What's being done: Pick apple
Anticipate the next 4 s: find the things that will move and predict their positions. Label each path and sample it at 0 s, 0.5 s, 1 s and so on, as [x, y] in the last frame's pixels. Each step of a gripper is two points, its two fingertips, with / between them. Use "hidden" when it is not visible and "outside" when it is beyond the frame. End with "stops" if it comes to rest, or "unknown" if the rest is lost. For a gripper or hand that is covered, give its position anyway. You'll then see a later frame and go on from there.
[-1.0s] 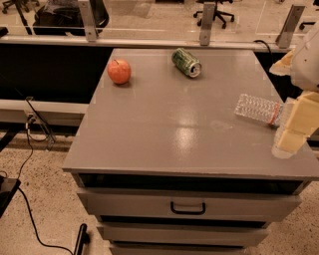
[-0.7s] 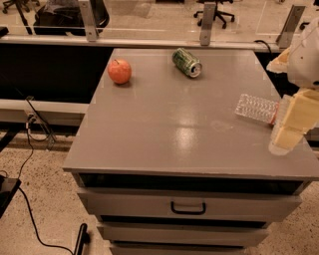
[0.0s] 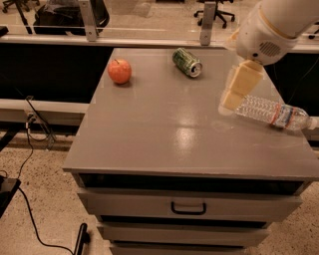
red apple: [119, 71] [119, 71] [119, 71] [119, 71] [119, 71] [117, 72] [112, 74] [121, 65] [130, 56]
robot gripper: [225, 112]/[225, 45] [180, 91]/[190, 35] [143, 78]/[162, 32] [126, 81]/[144, 39] [109, 84]/[127, 46] [105, 87]/[120, 55] [107, 85]/[114, 66] [117, 78]/[123, 58] [128, 70]/[132, 50]

